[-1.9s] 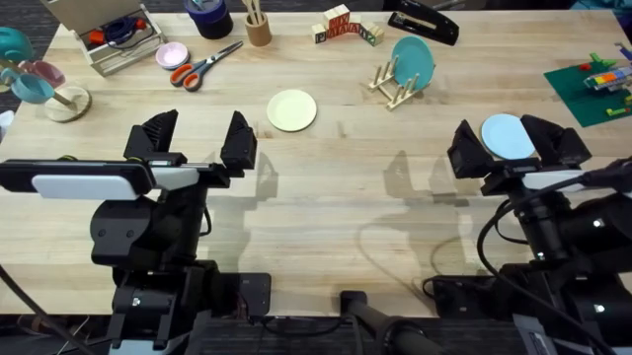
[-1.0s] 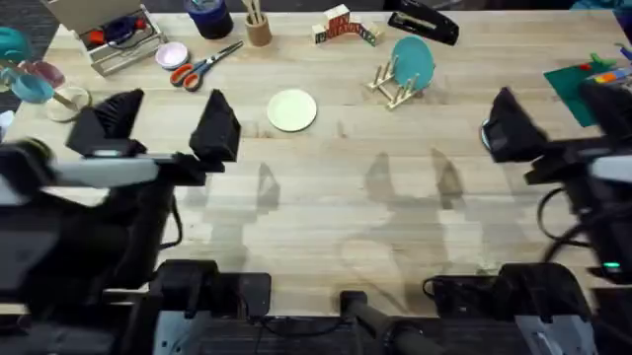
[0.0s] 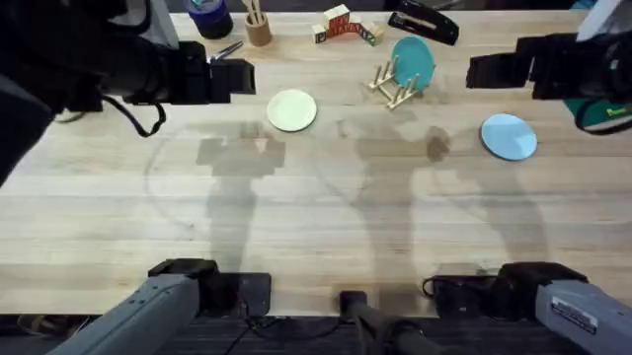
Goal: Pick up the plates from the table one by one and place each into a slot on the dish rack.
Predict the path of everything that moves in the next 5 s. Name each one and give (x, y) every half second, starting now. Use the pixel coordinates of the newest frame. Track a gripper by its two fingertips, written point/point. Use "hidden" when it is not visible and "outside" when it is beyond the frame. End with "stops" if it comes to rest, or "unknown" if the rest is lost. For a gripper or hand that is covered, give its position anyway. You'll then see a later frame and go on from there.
robot's left gripper: (182, 86)/(238, 83) (229, 75)/(229, 75) (255, 76)/(255, 76) (274, 95)/(274, 95) (278, 103)/(278, 103) (283, 108)/(283, 108) stops
robot's right gripper: (475, 76)/(532, 74) (474, 77)/(531, 75) (474, 77)/(531, 75) (474, 77)/(531, 75) (474, 77)/(531, 75) (474, 77)/(531, 75) (470, 74)/(525, 74) (412, 36)/(454, 43) (334, 55)/(370, 60) (309, 71)/(342, 80) (298, 84)/(330, 95)

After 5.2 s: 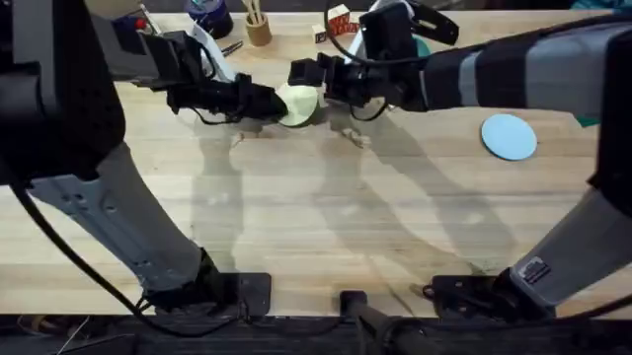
pale yellow plate: (295, 103) (294, 100) (294, 99) (312, 73) (360, 66) (402, 60) (434, 36) (458, 24) (442, 32) (426, 39) (413, 47)
robot's left gripper: (284, 108)/(284, 108) (284, 107)/(284, 107) (283, 106)/(283, 106) (267, 79)/(267, 79) (264, 73)/(264, 73) (242, 79)/(294, 99) stops
robot's right gripper: (294, 81)/(325, 93) (300, 91)/(305, 93) (302, 90)/(302, 90) (319, 64)/(319, 64) (371, 52)/(371, 52) (404, 46)/(404, 46) (443, 23)/(443, 23) (467, 2)/(467, 2) (443, 13)/(443, 13) (421, 28)/(421, 28) (414, 36)/(414, 36)

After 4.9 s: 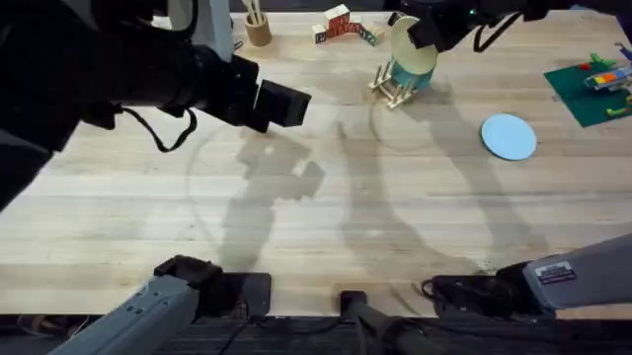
pale yellow plate: (414, 45) (410, 55) (408, 63) (408, 64) (407, 66) (406, 68) (406, 68) hidden hidden hidden hidden
robot's left gripper: (240, 78)/(293, 99) (240, 78)/(293, 99) (240, 78)/(293, 99) (240, 79)/(293, 100) (240, 79)/(293, 100) (240, 79)/(293, 100) (242, 73)/(295, 94) (301, 49)/(352, 75) (441, 64)/(441, 64) (493, 97)/(493, 97) (518, 111)/(518, 111)
robot's right gripper: (415, 34)/(415, 34) (413, 39)/(413, 39) (408, 51)/(408, 51) (406, 52)/(410, 49) (410, 38)/(422, 28) (461, 18)/outside (540, 98)/(628, 64) (567, 129)/outside stops

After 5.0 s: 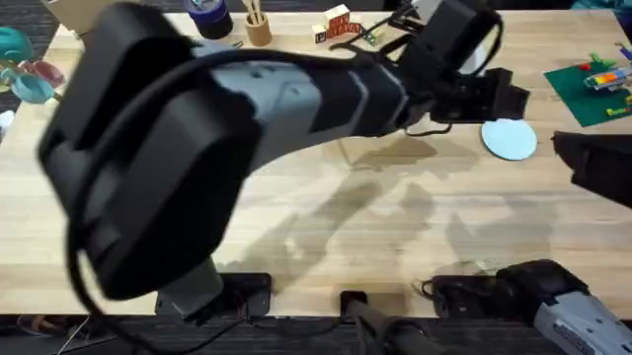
robot's left gripper: (518, 111)/(518, 111) (517, 112)/(517, 112) (522, 125)/(522, 125) (509, 133)/(509, 133) (511, 130)/(511, 130) (502, 135)/(502, 135) (500, 135)/(500, 135) stops
robot's right gripper: (566, 131)/outside (566, 131)/outside (566, 131)/outside (566, 131)/outside (566, 131)/outside (566, 131)/outside (566, 131)/outside (566, 131)/outside (601, 125)/outside outside outside

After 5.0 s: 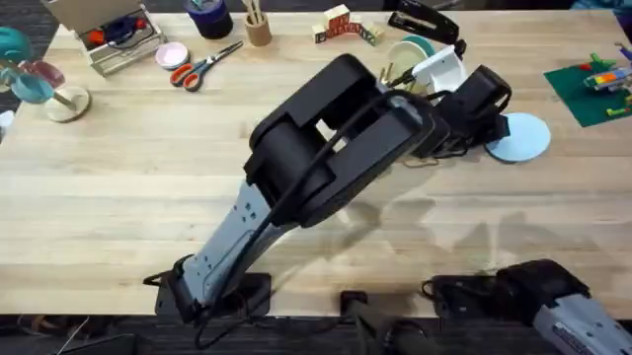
robot's right gripper: outside outside outside outside (615, 84)/outside (620, 93)/outside (598, 109)/(629, 147) (560, 117)/(575, 147) (535, 119)/(549, 144) (521, 126)/(527, 136) (526, 129)/(526, 129)

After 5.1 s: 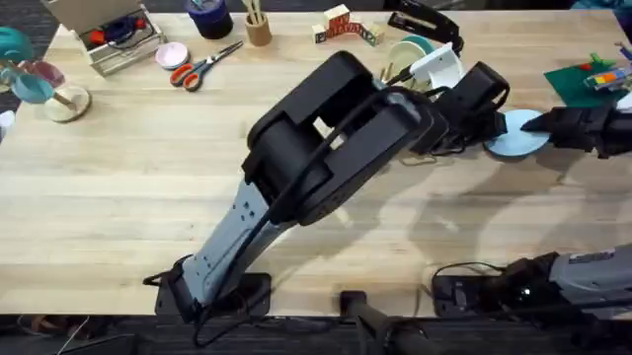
light blue plate: (516, 133) (531, 117) (546, 101) (543, 78) (536, 52) (514, 41) (487, 41) (474, 29) (466, 7) (457, 5) (449, 11)
robot's left gripper: (493, 133)/(493, 133) (484, 137)/(484, 137) (466, 141)/(466, 141) (439, 100)/(439, 100) (389, 51)/(389, 51) (313, 45)/(313, 45) (261, 89)/(261, 89) (241, 74)/(282, 112) stops
robot's right gripper: (526, 129)/(526, 129) (531, 127)/(531, 127) (563, 98)/(563, 98) (557, 69)/(557, 69) (545, 44)/(545, 44) (524, 24)/(524, 24) (492, 26)/(492, 26) (478, 13)/(478, 13) outside outside outside

